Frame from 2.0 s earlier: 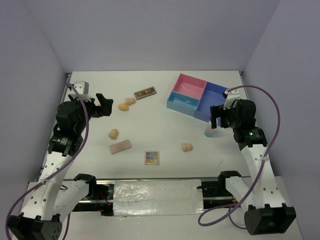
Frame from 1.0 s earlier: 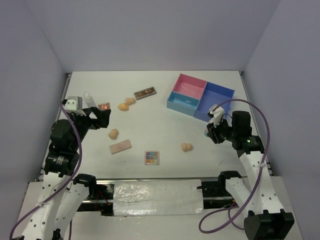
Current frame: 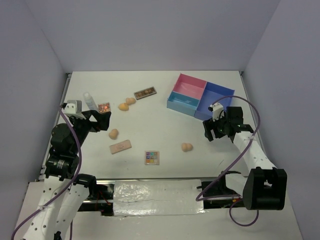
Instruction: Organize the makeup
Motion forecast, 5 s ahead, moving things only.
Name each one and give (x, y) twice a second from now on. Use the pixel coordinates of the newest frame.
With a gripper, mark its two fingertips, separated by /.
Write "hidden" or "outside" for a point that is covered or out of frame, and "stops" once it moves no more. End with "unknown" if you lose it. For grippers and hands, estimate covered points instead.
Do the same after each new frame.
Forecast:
pink and teal bottle: (210, 127) (210, 127) (209, 127) (207, 121) (206, 104) (208, 102) stops
robot's left gripper: (93, 110)/(110, 111) (94, 110)/(111, 111) (95, 111)/(111, 112) (95, 111)/(112, 113) (96, 112)/(112, 113) (94, 111)/(111, 112) (94, 110)/(110, 110) (91, 112)/(103, 110) (83, 120)/(100, 115) (83, 116)/(98, 112) (85, 110)/(98, 106)
robot's right gripper: (206, 135)/(217, 129) (205, 132)/(214, 126) (205, 129)/(211, 125) (203, 122)/(209, 117) (202, 103)/(209, 100) (208, 102)/(215, 103) (206, 103)/(212, 104) (206, 98)/(217, 101) (213, 91)/(224, 85) (198, 107)/(202, 100) (198, 108)/(203, 99)

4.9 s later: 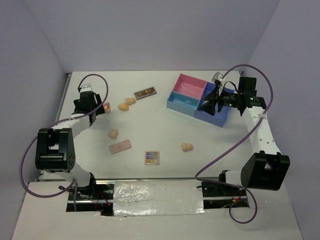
white spray bottle: hidden hidden hidden (102, 95) (133, 106) (142, 110) (143, 111) (144, 111) (151, 110) (172, 103) (205, 97)
robot's left gripper: (85, 112)/(99, 108) (86, 103)/(97, 100) (87, 102)/(95, 100) (96, 91)/(104, 89) (133, 103)/(138, 100) (143, 109)/(147, 105) (144, 109)/(148, 105) (143, 109)/(150, 103) (140, 106)/(147, 100) (134, 107)/(142, 100) (126, 105)/(135, 99)
robot's right gripper: (198, 108)/(203, 99) (198, 108)/(203, 99) (198, 108)/(203, 99) (183, 116)/(188, 106) (156, 117)/(165, 106) (145, 119)/(153, 109) (146, 119)/(151, 112) (146, 119)/(151, 113) (156, 119)/(161, 113) (176, 110)/(183, 106) (205, 104)/(213, 103)

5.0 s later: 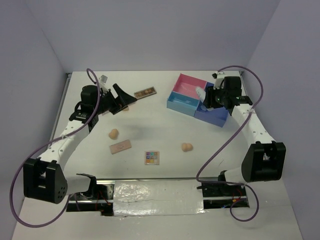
white spray bottle: (204, 97) (217, 104) (220, 108) (222, 109) stops
beige makeup sponge: (187, 147) (187, 147) (187, 147) (187, 147) (187, 147) (187, 147) (187, 147) (182, 130) (186, 98) (188, 103) (189, 105)
robot's left gripper: (127, 105)/(136, 99) (113, 110)/(123, 102) (113, 111)/(121, 106) (121, 117)/(122, 117) (112, 124)/(124, 121) (105, 126)/(116, 123) (103, 128)/(114, 125) (108, 129)/(109, 128) (101, 132)/(112, 128) (101, 134)/(112, 129) (103, 129)/(106, 128)
robot's right gripper: (204, 103)/(211, 102) (214, 108)/(221, 109) (210, 108)/(221, 110) (197, 111)/(202, 104) (182, 146)/(182, 135) (184, 148)/(184, 138) (184, 147)/(184, 143) (179, 132)/(180, 131) (184, 93)/(185, 93) (188, 100)/(192, 97) (185, 103)/(192, 98)

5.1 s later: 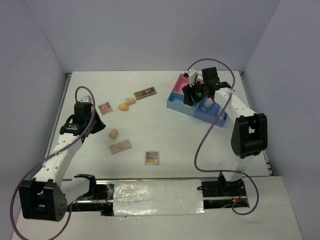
orange teardrop makeup sponge: (123, 106) (123, 106) (123, 106) (130, 106) (150, 104) (170, 102) (173, 101) (176, 100) (182, 102) stops
robot's left gripper: (104, 125)/(104, 125) (110, 112)/(120, 109) (118, 108)/(124, 105) (122, 106)/(123, 105) (129, 107)/(130, 107) (170, 101)/(171, 101) (177, 96)/(180, 96) (173, 98)/(180, 97) (172, 96)/(178, 95) (148, 101)/(153, 102) (111, 126)/(118, 126)
robot's right gripper: (184, 103)/(191, 97) (181, 109)/(187, 101) (182, 114)/(188, 107) (182, 115)/(188, 108) (184, 111)/(190, 105) (191, 104)/(193, 103) (192, 105)/(195, 103) (190, 106)/(195, 102) (188, 110)/(193, 104) (184, 114)/(189, 108) (181, 117)/(185, 110)

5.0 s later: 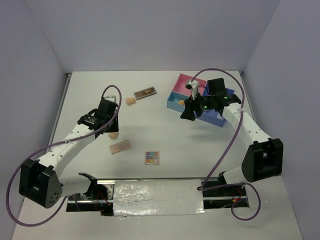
beige makeup sponge: (114, 134) (114, 134) (114, 134) (119, 128) (151, 112) (178, 102) (184, 100) stops
robot's left gripper: (110, 127)/(116, 127) (108, 133)/(114, 133) (111, 132)/(115, 132) (117, 128)/(117, 128) (149, 110)/(150, 110) (182, 98)/(182, 98) (183, 98)/(185, 98) (180, 100)/(185, 99) (159, 88)/(159, 88) (128, 97)/(135, 96) (123, 99)/(130, 98)
robot's right gripper: (180, 117)/(185, 110) (180, 116)/(185, 110) (180, 116)/(185, 110) (181, 116)/(186, 109) (188, 106)/(189, 106) (190, 104)/(191, 103) (190, 104)/(192, 102) (189, 105)/(193, 102) stops

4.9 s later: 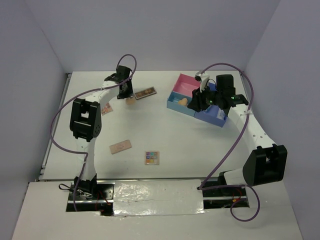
beige makeup sponge: (130, 101) (131, 103) (131, 105) (158, 100) (177, 97) (176, 99) (174, 102) stops
robot's left gripper: (123, 98)/(130, 97) (127, 99)/(128, 99) (129, 104)/(129, 104) (162, 99)/(162, 99) (175, 95)/(176, 95) (172, 96)/(178, 95) (167, 92)/(167, 92) (111, 110)/(124, 108) (94, 125)/(109, 120) (90, 128)/(106, 123) (90, 128)/(106, 123)
robot's right gripper: (188, 106)/(192, 102) (188, 106)/(192, 102) (188, 106)/(192, 102) (188, 106)/(192, 102) (189, 106)/(194, 102) (189, 107)/(194, 103) (182, 116)/(185, 110) (155, 158)/(155, 148) (148, 169)/(151, 154) (148, 165)/(151, 150) (148, 165)/(150, 150)

